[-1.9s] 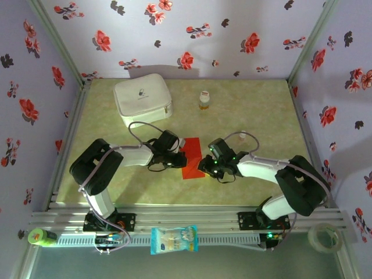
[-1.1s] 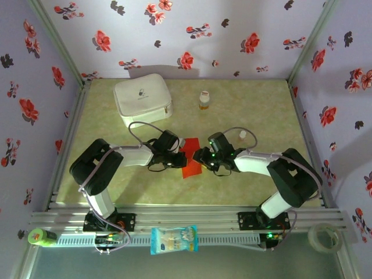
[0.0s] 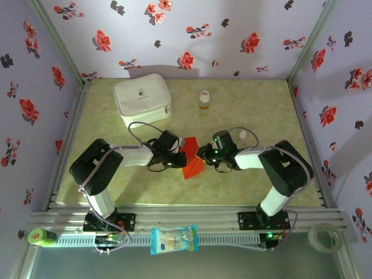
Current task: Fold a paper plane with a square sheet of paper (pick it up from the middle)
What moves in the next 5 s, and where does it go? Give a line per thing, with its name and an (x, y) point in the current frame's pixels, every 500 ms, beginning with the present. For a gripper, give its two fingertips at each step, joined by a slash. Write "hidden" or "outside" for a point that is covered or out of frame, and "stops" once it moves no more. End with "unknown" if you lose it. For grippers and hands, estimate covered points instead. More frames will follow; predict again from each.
red paper sheet: (191, 158) (191, 157) (199, 154) (209, 154) (215, 153) (212, 154) (201, 162) stops
robot's left gripper: (186, 164)/(186, 164) (185, 163)/(185, 163) (175, 153)/(178, 153) (160, 152)/(169, 151) (147, 152)/(165, 149) (138, 155)/(155, 149) (134, 155)/(151, 149) (144, 157)/(157, 153) (169, 159)/(177, 156) (179, 160)/(187, 157) (182, 162)/(189, 159)
robot's right gripper: (197, 154)/(199, 157) (198, 155)/(198, 156) (204, 150)/(204, 150) (214, 152)/(214, 152) (218, 146)/(219, 146) (214, 145)/(214, 145) (193, 157)/(195, 157) (189, 152)/(198, 153) (205, 160)/(205, 160) stops

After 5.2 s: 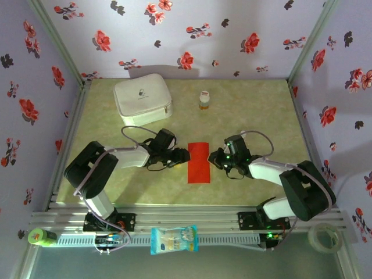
red paper sheet: (199, 163) (199, 163) (199, 163) (198, 163) (198, 163) (198, 163) (197, 163) (194, 161) (191, 159) stops
robot's left gripper: (182, 162)/(190, 159) (183, 162)/(191, 159) (186, 162)/(193, 159) (189, 161)/(194, 159) (188, 161)/(192, 159) (189, 159)/(191, 157) (188, 159)/(188, 159) (183, 157)/(183, 157) stops
robot's right gripper: (209, 159)/(209, 160) (208, 165)/(208, 165) (208, 164)/(208, 165) (207, 164)/(207, 164) (207, 164)/(207, 164) (206, 164)/(207, 164) (205, 161)/(208, 163) (193, 164)/(200, 162) (182, 185)/(188, 174) (182, 179)/(187, 172) (184, 176)/(186, 174)

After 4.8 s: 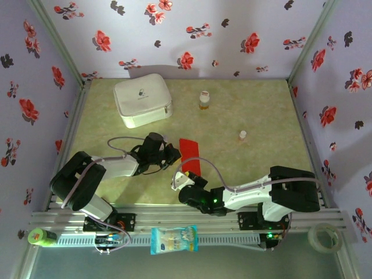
robot's left gripper: (181, 156)/(181, 156) (181, 156)/(181, 156) (175, 158)/(179, 155) (172, 140)/(178, 137) (185, 145)/(188, 145) (185, 153)/(187, 152) stops
robot's right gripper: (183, 177)/(187, 173) (186, 175)/(186, 175) (187, 173)/(187, 173) (187, 170)/(187, 170) (183, 174)/(183, 174) (183, 174)/(183, 174) (191, 169)/(191, 169) (193, 167)/(194, 167) stops

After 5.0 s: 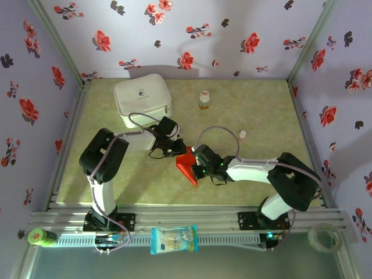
robot's left gripper: (184, 154)/(186, 153) (184, 154)/(186, 153) (184, 154)/(186, 153) (183, 153)/(186, 152) (178, 149)/(179, 149) (186, 162)/(186, 162) (187, 166)/(187, 166) stops
robot's right gripper: (195, 168)/(195, 168) (195, 168)/(195, 168) (196, 168)/(196, 168) (195, 168)/(195, 168) (195, 168)/(195, 168) (195, 168)/(195, 168) (195, 168)/(195, 168) (195, 168)/(195, 168) (195, 168)/(195, 168) (194, 160)/(202, 159) (189, 176)/(189, 176)

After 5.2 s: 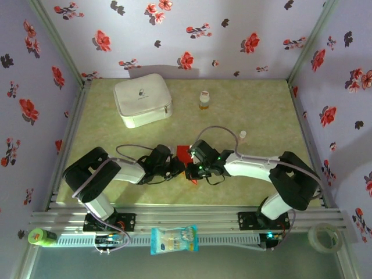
robot's right gripper: (187, 175)/(187, 175) (189, 178)/(189, 178) (190, 179)/(191, 179) (192, 182)/(193, 182) (193, 181)/(194, 181) (188, 179)/(189, 179) (193, 185)/(194, 185) (197, 175)/(199, 176) (190, 172)/(191, 173) (191, 180)/(191, 180) (193, 181)/(194, 181)

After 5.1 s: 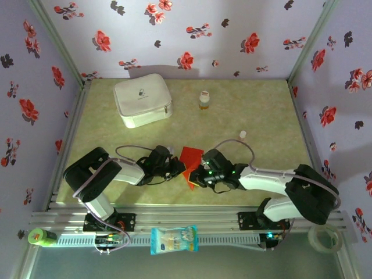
robot's left gripper: (186, 169)/(186, 169) (186, 169)/(186, 169) (184, 166)/(186, 164) (187, 168)/(188, 168) (185, 168)/(185, 168) (176, 163)/(176, 163) (184, 163)/(185, 163) (190, 173)/(190, 173) (187, 171)/(187, 171) (179, 166)/(179, 166) (179, 166)/(179, 166)
robot's right gripper: (190, 180)/(191, 180) (186, 181)/(187, 182) (191, 183)/(191, 183) (191, 182)/(191, 183) (191, 182)/(191, 183) (191, 182)/(191, 183) (191, 182)/(191, 182) (191, 182)/(191, 182) (191, 182)/(191, 182) (191, 181)/(191, 181) (187, 172)/(187, 172)

